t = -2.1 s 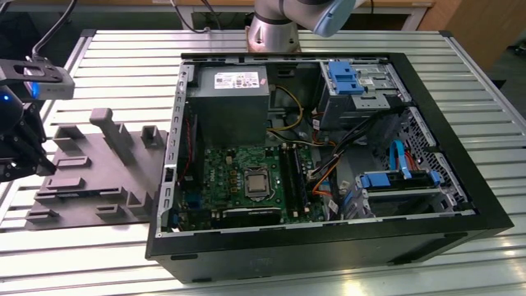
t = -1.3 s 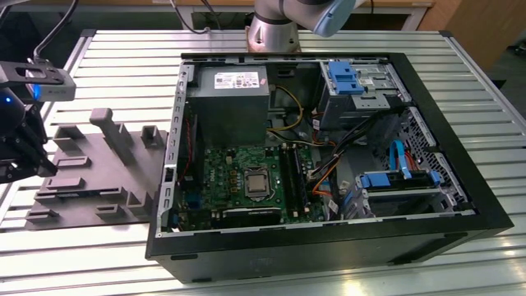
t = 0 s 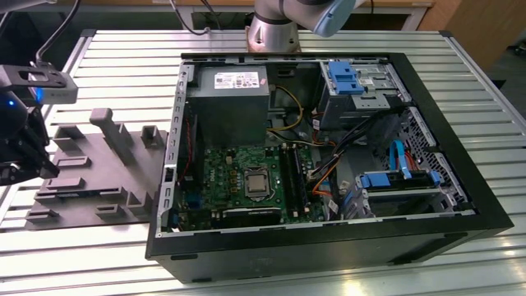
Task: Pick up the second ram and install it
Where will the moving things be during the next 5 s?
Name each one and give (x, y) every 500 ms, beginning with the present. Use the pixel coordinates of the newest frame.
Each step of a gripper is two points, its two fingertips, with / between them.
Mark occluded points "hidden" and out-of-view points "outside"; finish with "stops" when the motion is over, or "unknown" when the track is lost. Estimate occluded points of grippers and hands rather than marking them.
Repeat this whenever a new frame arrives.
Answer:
gripper: (53, 179)/(53, 179) (54, 180)/(54, 180) (55, 181)/(55, 181) (57, 182)/(57, 182) (58, 183)/(58, 183) (59, 184)/(59, 184) (60, 185)/(60, 185) (62, 186)/(62, 186) (63, 187)/(62, 187) stops

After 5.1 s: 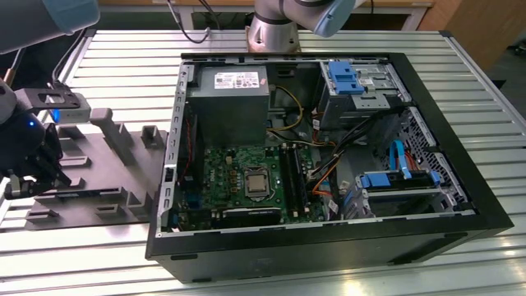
gripper: (65, 189)/(65, 189) (66, 189)/(66, 190) (67, 190)/(67, 191) (68, 191)/(68, 191) (69, 192)/(69, 192) (69, 191)/(69, 192) (70, 188)/(68, 196) stops

